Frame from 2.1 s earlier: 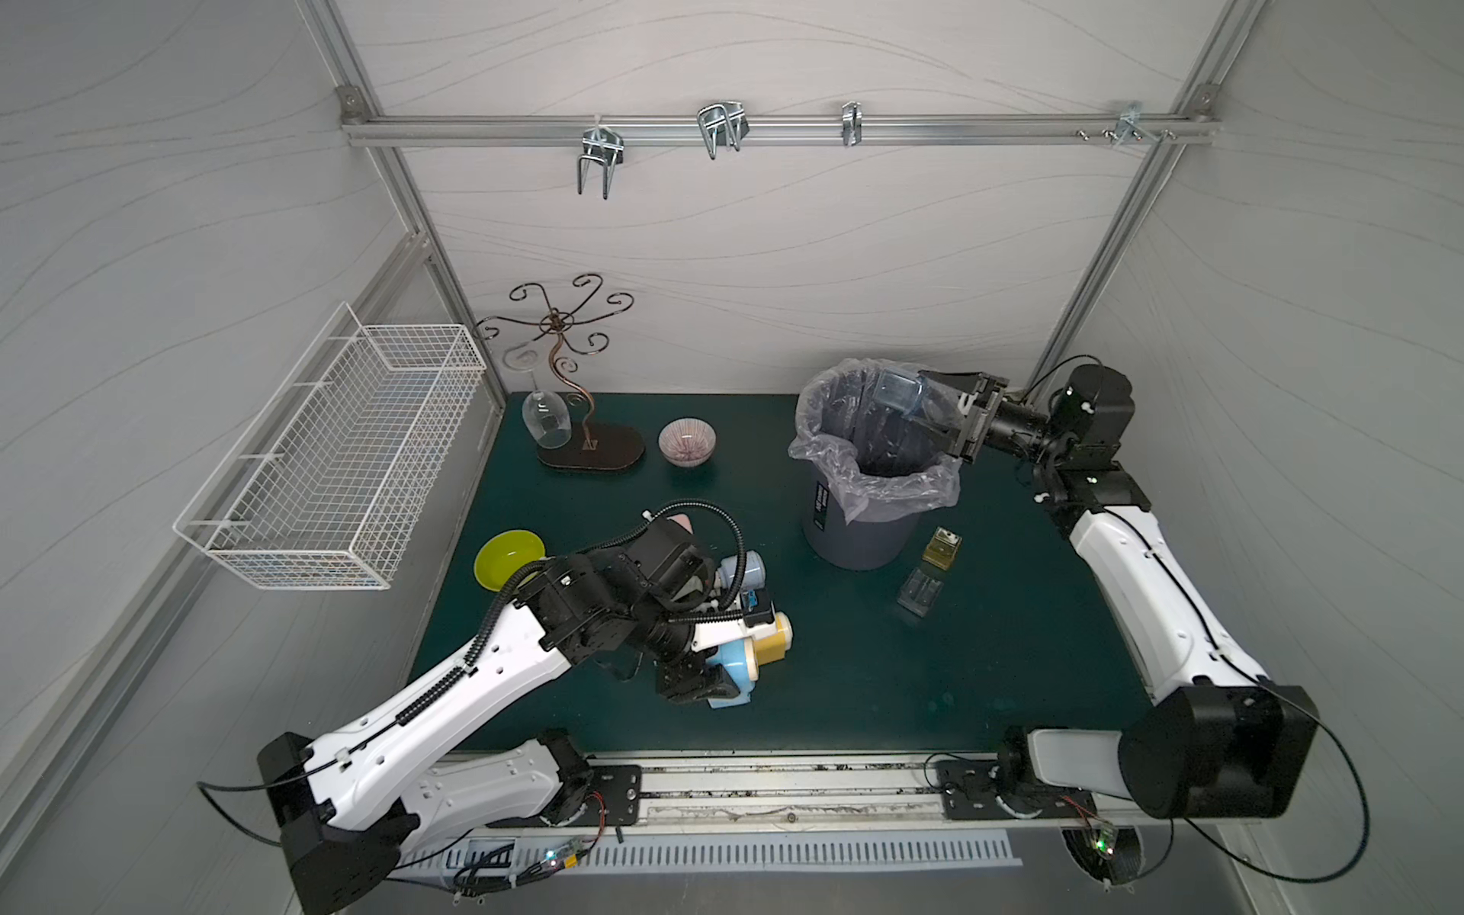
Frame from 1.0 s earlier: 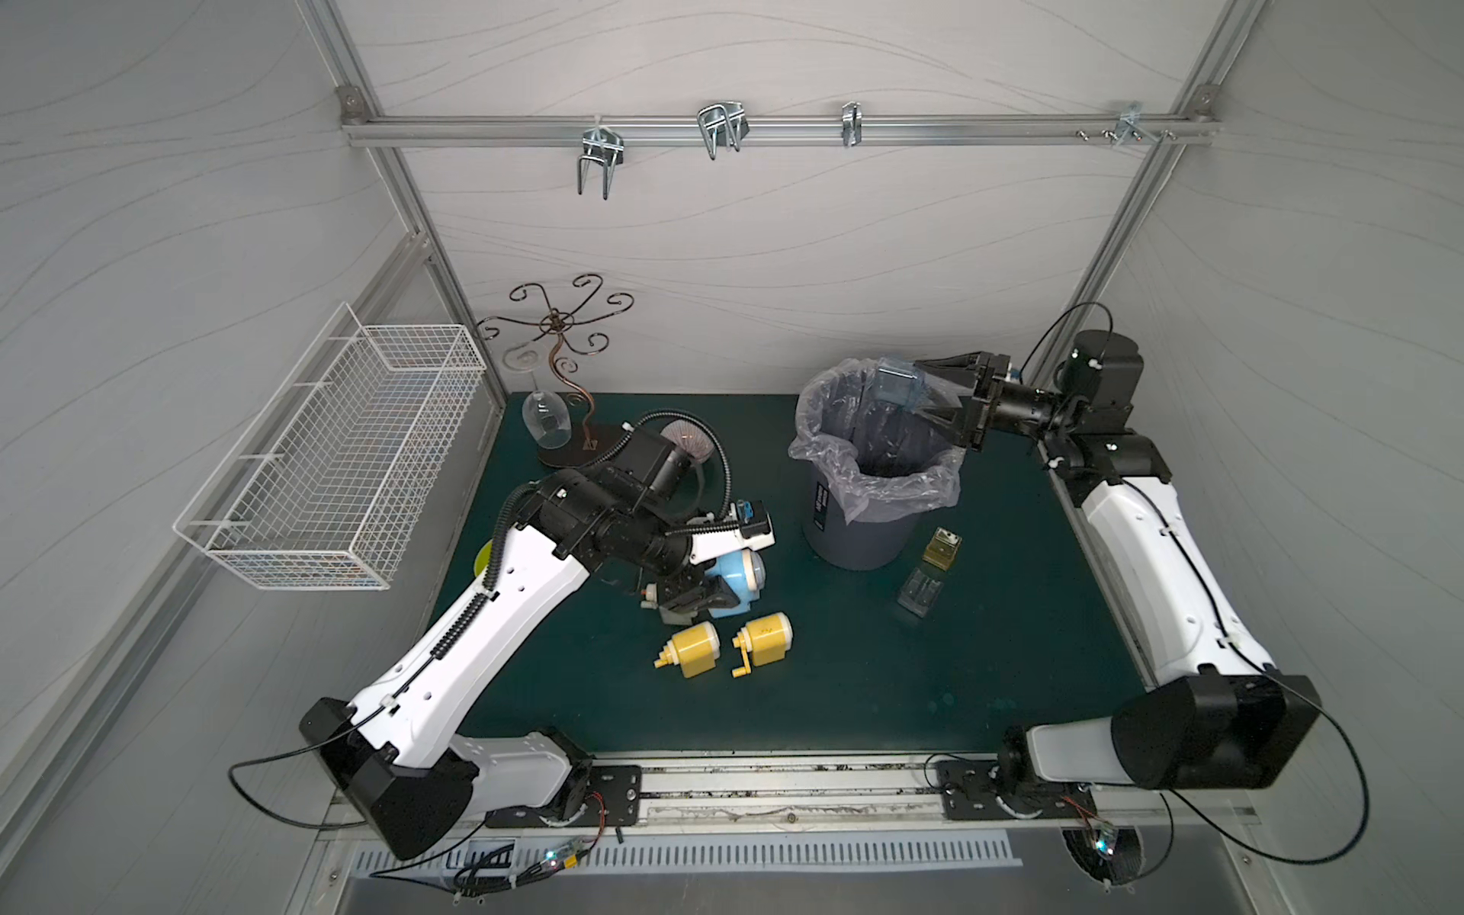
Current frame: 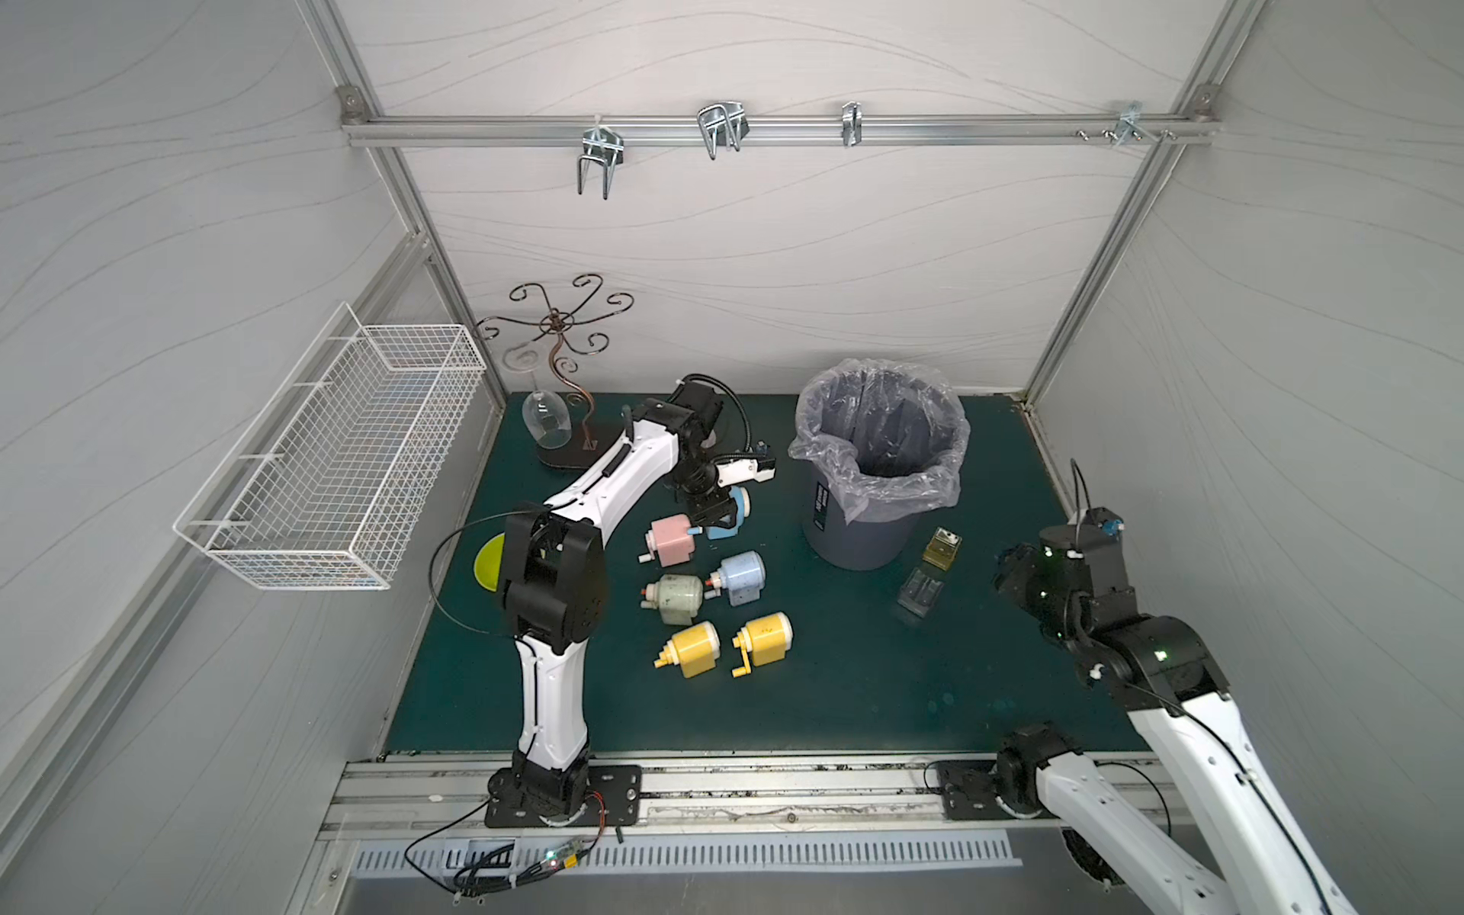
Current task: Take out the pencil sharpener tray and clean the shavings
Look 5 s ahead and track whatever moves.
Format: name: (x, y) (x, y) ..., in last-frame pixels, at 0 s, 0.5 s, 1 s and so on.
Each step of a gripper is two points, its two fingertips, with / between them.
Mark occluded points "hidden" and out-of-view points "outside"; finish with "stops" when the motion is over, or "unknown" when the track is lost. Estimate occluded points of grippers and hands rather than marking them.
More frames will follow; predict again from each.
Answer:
left gripper: (725, 526)/(721, 499) (725, 532)/(721, 502) (728, 538)/(723, 502) (734, 544)/(727, 499) (741, 508)/(732, 466) (712, 536)/(711, 492) (680, 568)/(688, 522) (660, 589)/(671, 539) (646, 619)/(661, 572) (659, 624)/(675, 586) (673, 576)/(669, 539)
right gripper: (1006, 556)/(1000, 581) (938, 620)/(931, 651) (907, 646)/(900, 680) (908, 640)/(901, 673) (878, 636)/(871, 670) (867, 643)/(860, 675) (858, 651)/(849, 679) (849, 652)/(840, 682) (861, 636)/(850, 671) (947, 586)/(933, 604) (931, 593)/(922, 615)

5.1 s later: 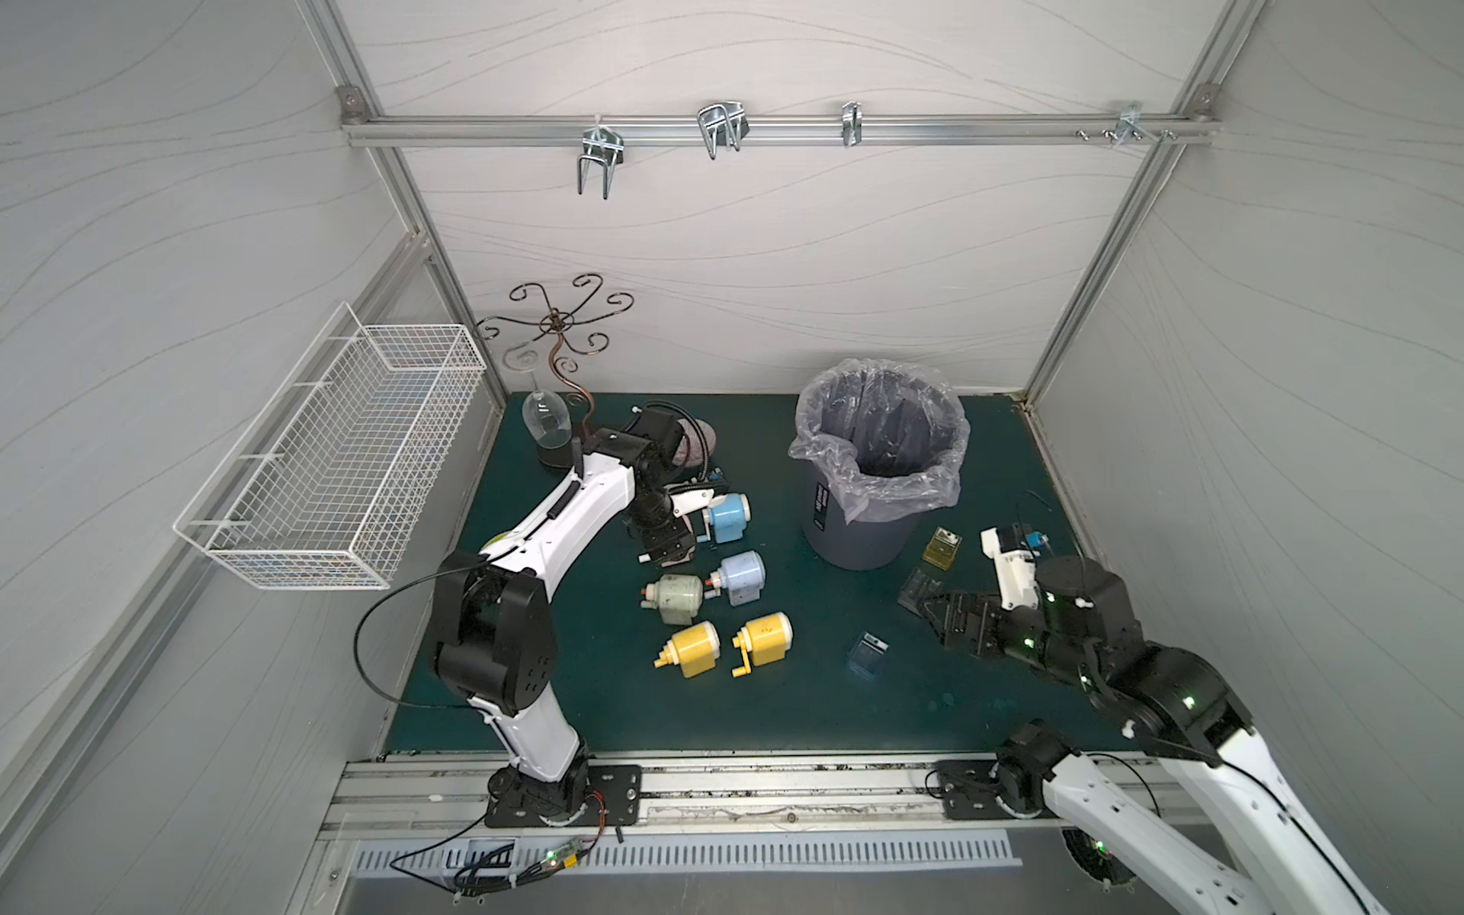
pink pencil sharpener: (668, 540) (668, 540) (668, 540) (668, 540) (661, 527) (701, 555) (755, 595) (763, 604) (764, 609) stops
left gripper: (677, 563)/(668, 526) (677, 556)/(670, 524) (677, 556)/(670, 524) (679, 560)/(672, 528) (672, 546)/(665, 514) (710, 578)/(703, 541) (760, 622)/(753, 579) (767, 632)/(760, 587) stops
right gripper: (926, 595)/(920, 618) (936, 608)/(931, 631) (936, 608)/(931, 631) (936, 608)/(931, 631) (936, 608)/(931, 631) (897, 589)/(889, 637) (849, 565)/(837, 645) (805, 571)/(794, 650) (797, 574)/(786, 644) (791, 588)/(781, 650) (786, 589)/(777, 641)

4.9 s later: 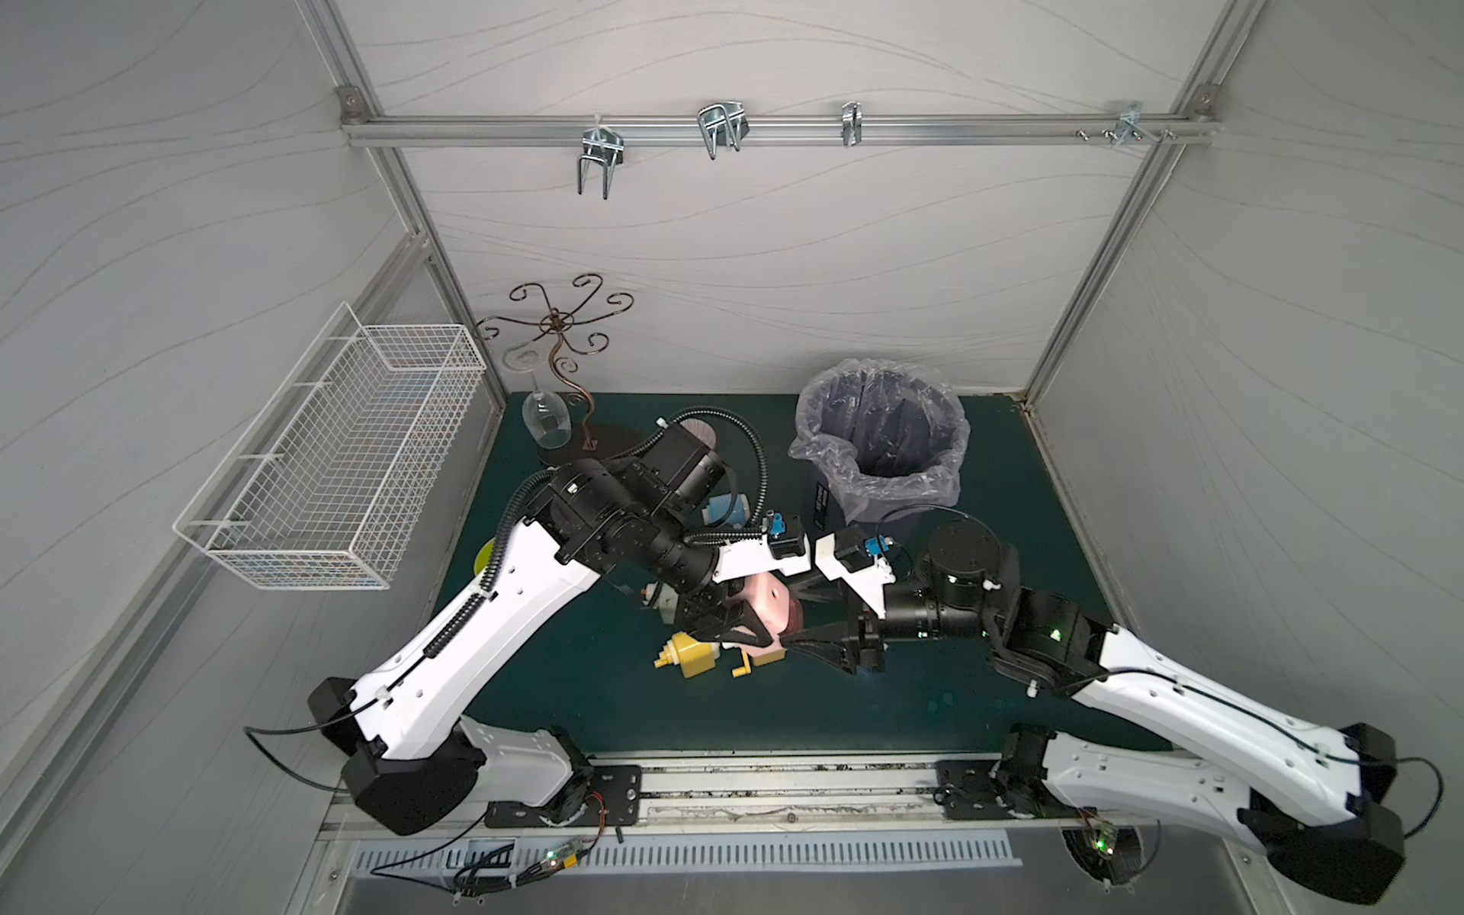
pink pencil sharpener: (760, 615) (760, 618) (754, 628) (740, 636) (716, 627) (682, 572) (656, 533) stops
translucent pink tray: (782, 620) (782, 620) (789, 623) (805, 623) (831, 591) (846, 447) (904, 400) (898, 406) (894, 389) (910, 396) (972, 492)
left gripper: (766, 643)/(760, 597) (766, 645)/(760, 599) (761, 654)/(754, 608) (749, 661)/(742, 615) (727, 651)/(720, 609) (689, 589)/(682, 553) (668, 549)/(659, 517) stops
right gripper: (787, 588)/(778, 640) (785, 595)/(775, 643) (798, 602)/(791, 646) (821, 601)/(813, 644) (852, 570)/(844, 612) (870, 432)/(865, 460) (913, 380)/(926, 419) (920, 385)/(913, 426) (917, 368)/(910, 409) (924, 377)/(929, 416) (979, 483)/(981, 503)

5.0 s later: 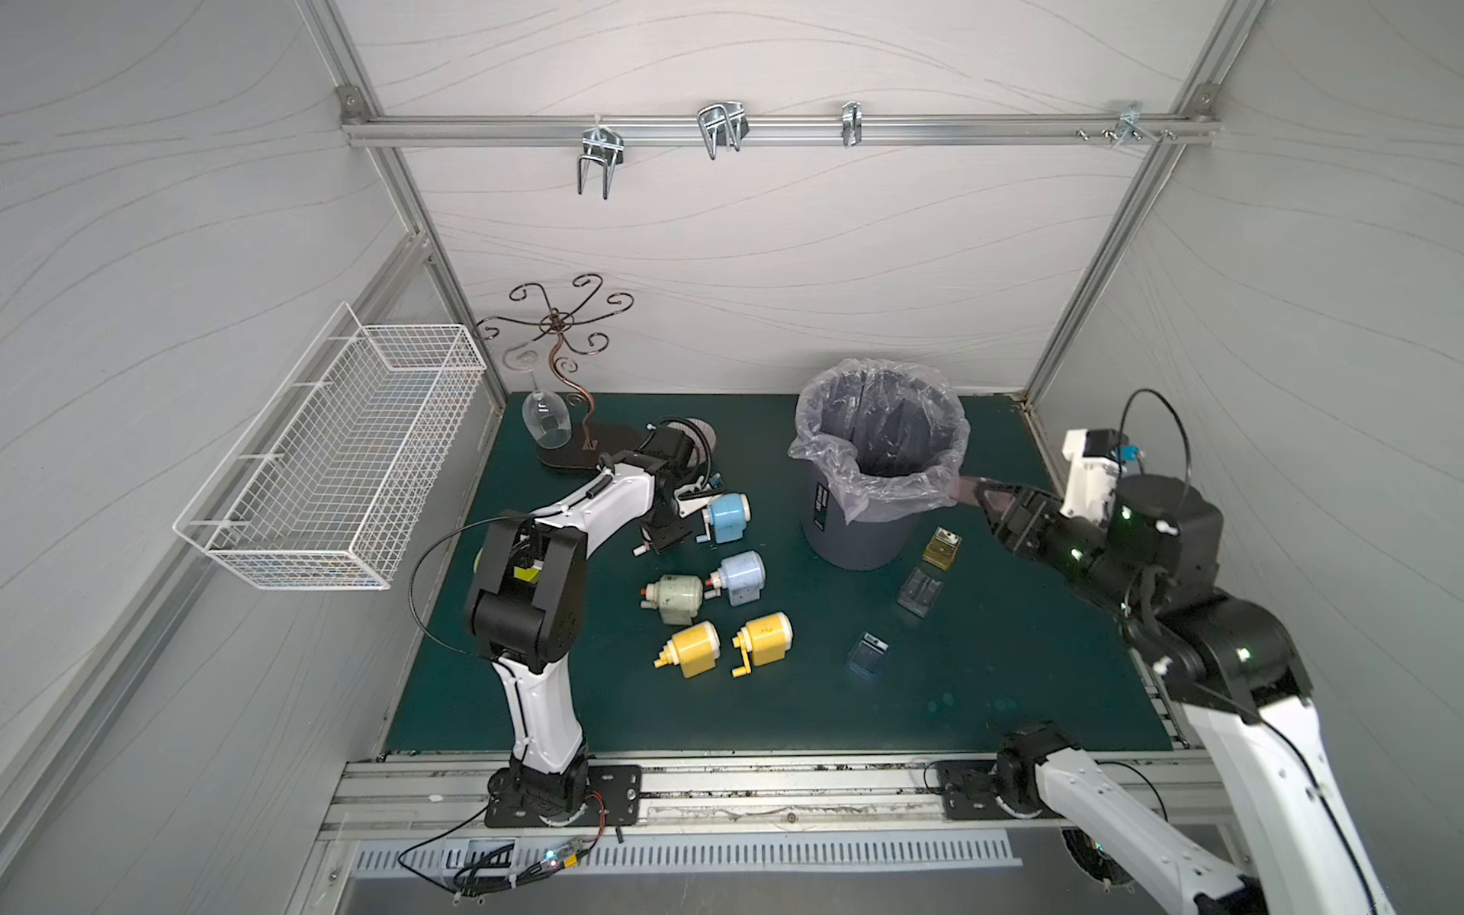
translucent pink tray: (972, 492) (985, 563) (985, 590) (1006, 604) hidden hidden hidden hidden (970, 595) stops
left gripper: (673, 542)/(663, 510) (676, 547)/(664, 512) (684, 546)/(666, 510) (680, 530)/(670, 495) (664, 536)/(674, 495) (656, 568)/(667, 521) (650, 594)/(658, 543) (646, 608)/(659, 560) (650, 631)/(669, 592) (665, 638)/(675, 601) (677, 613)/(675, 578)
right gripper: (979, 483)/(981, 503) (996, 553)/(994, 576) (993, 578)/(989, 602) (988, 576)/(988, 606) (946, 555)/(957, 593) (934, 554)/(947, 596) (935, 555)/(945, 598) (958, 561)/(974, 601) (975, 558)/(993, 588) (956, 549)/(955, 583) (952, 568)/(949, 603)

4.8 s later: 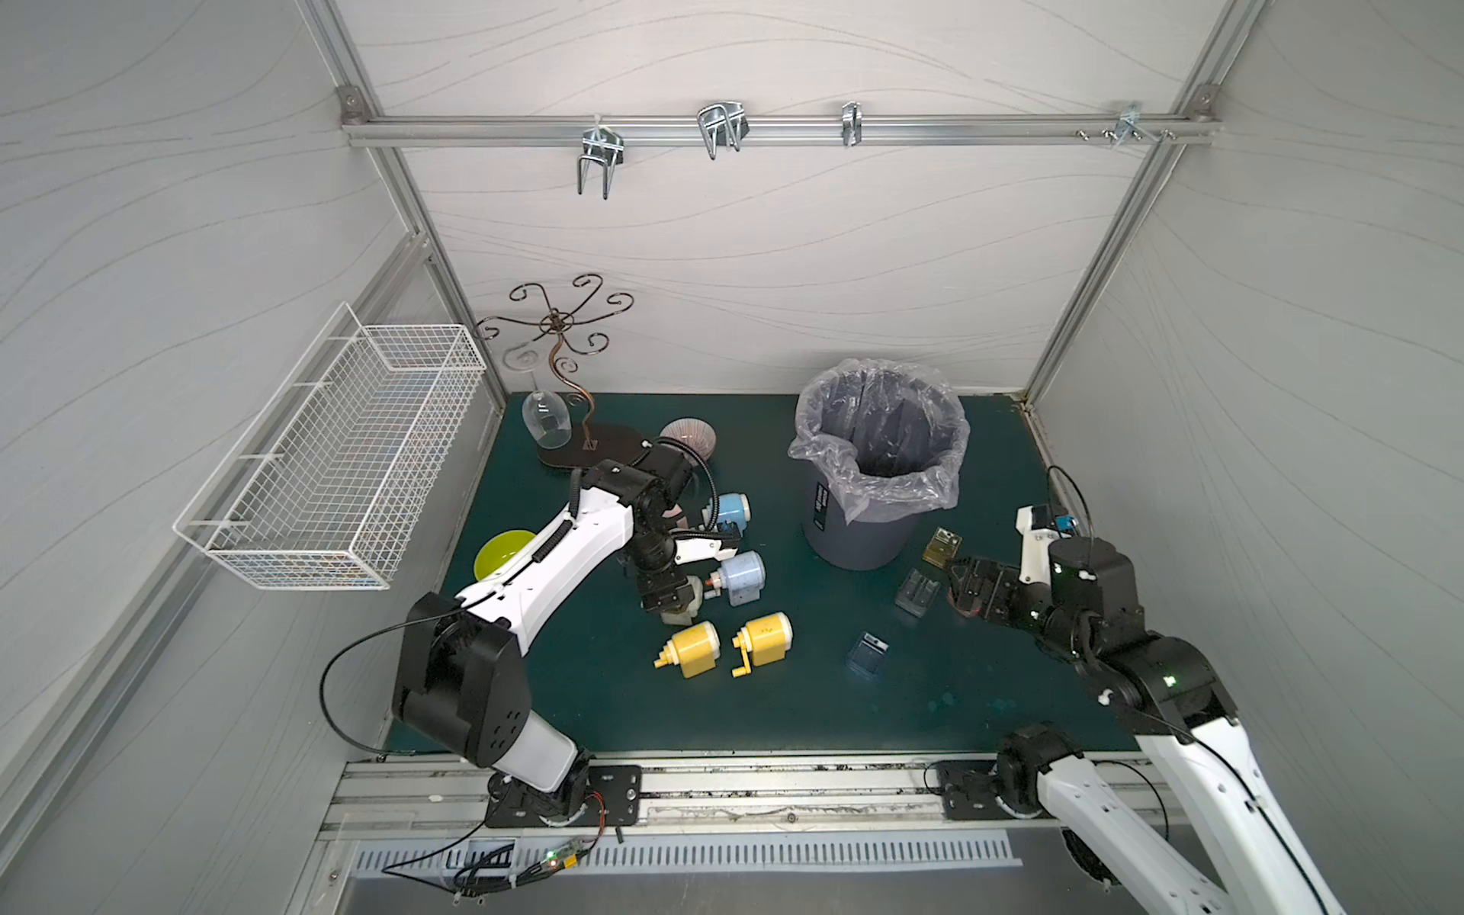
pale green pencil sharpener: (675, 597) (675, 597) (682, 594) (689, 591) (695, 588) (732, 647) (737, 654) (735, 660) stops
clear gray tray: (679, 611) (679, 611) (689, 606) (699, 602) (709, 597) (753, 657) (757, 661) (757, 666) stops
left gripper: (677, 613)/(675, 576) (677, 613)/(675, 581) (684, 612)/(680, 578) (691, 610)/(685, 575) (698, 608)/(691, 572) (739, 670)/(732, 629) (743, 677)/(737, 636) (742, 683)/(735, 642) stops
right gripper: (952, 563)/(949, 599) (952, 576)/(949, 608) (939, 575)/(930, 604) (926, 573)/(911, 599) (913, 572)/(892, 595) (798, 602)/(789, 679) (775, 618)/(766, 691) (771, 632)/(764, 692) (766, 645)/(762, 693) stops

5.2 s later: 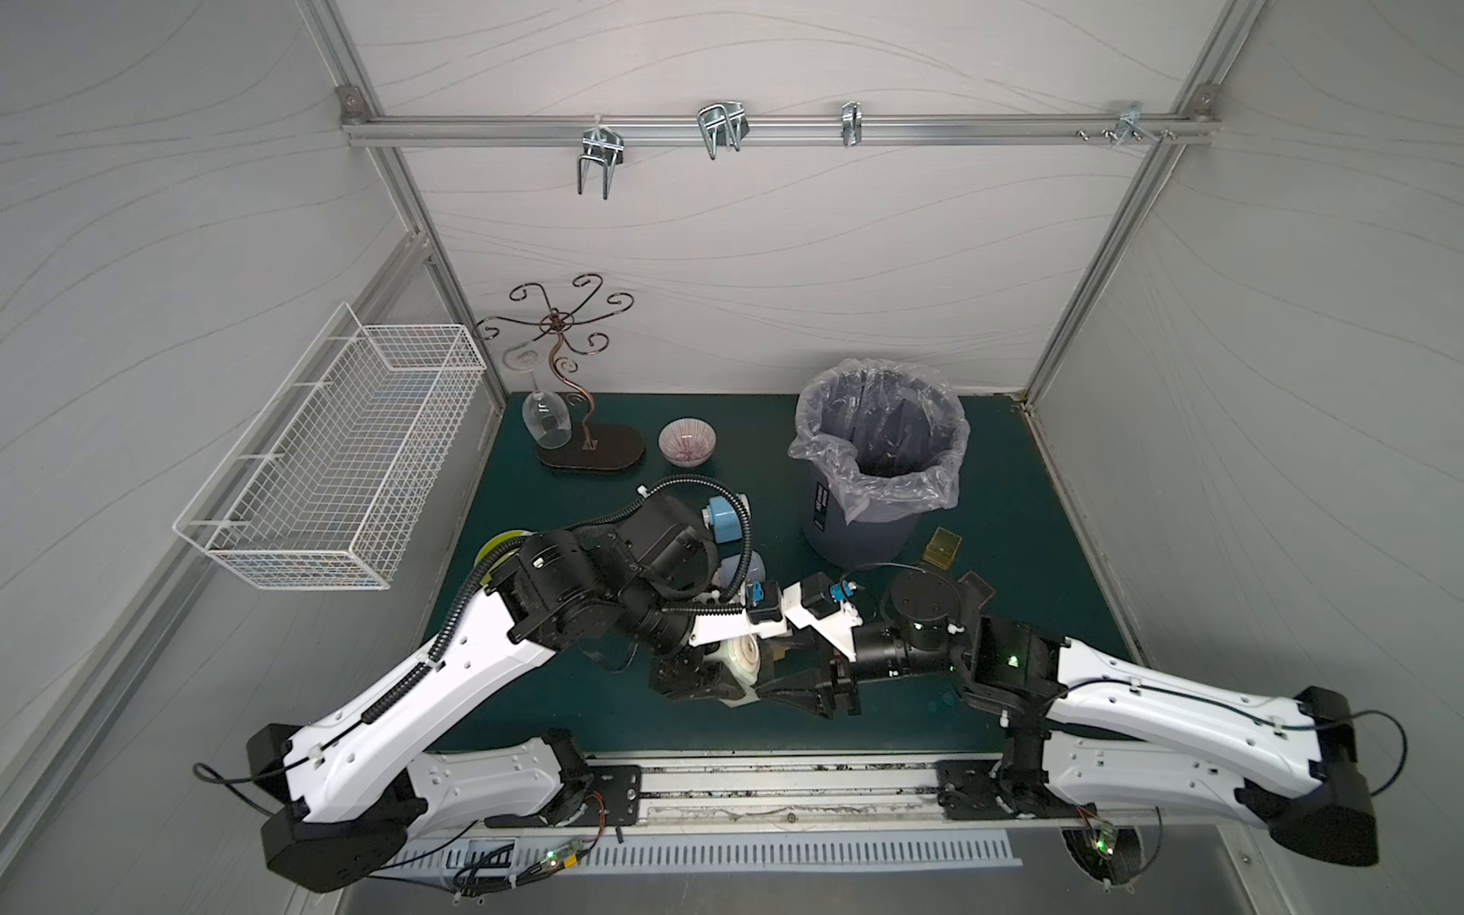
pale green pencil sharpener: (730, 668) (725, 675) (730, 677) (742, 677) (735, 677) (720, 675) (703, 665) (686, 645) (678, 626) (675, 611) (675, 604)
clear gray tray: (753, 673) (750, 679) (755, 679) (769, 677) (787, 673) (811, 648) (864, 531) (907, 402) (896, 408) (899, 397) (899, 393)
left gripper: (739, 693)/(732, 650) (734, 700)/(727, 657) (739, 702)/(732, 659) (751, 702)/(742, 659) (743, 701)/(734, 659) (724, 698)/(718, 657) (705, 688)/(700, 648) (687, 666)/(683, 628) (681, 645)/(676, 609) (680, 631)/(675, 595) (682, 624)/(675, 588)
right gripper: (762, 647)/(755, 693) (760, 652)/(753, 698) (764, 652)/(757, 698) (778, 652)/(769, 698) (804, 648)/(795, 694) (837, 626)/(825, 671) (887, 518)/(879, 556) (925, 390)/(928, 423) (917, 385)/(914, 431) (922, 375)/(917, 420) (922, 373)/(915, 416)

